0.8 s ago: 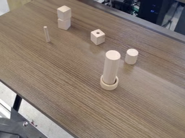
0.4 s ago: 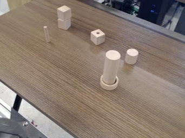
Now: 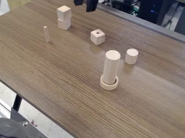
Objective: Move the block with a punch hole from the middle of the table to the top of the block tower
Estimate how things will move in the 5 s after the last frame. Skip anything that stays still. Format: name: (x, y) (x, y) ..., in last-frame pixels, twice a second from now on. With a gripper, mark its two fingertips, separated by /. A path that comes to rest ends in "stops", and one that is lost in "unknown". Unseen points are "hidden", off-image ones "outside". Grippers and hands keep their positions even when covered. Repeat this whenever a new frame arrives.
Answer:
black robot gripper: (79, 5)/(90, 11) (88, 13)/(98, 23) (91, 24)/(100, 35) (93, 26)/(102, 37) (94, 27)/(103, 37) (95, 29)/(103, 39) (94, 32)/(102, 40) outside outside outside outside

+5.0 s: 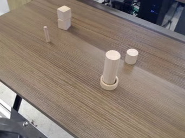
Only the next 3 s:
wooden cube with hole: hidden (68, 0) (66, 0) (64, 0) (62, 1) (62, 4) (62, 5)
black robot gripper: outside outside outside outside (57, 0)/(66, 2) (56, 3)/(67, 5) (53, 4)/(69, 7)

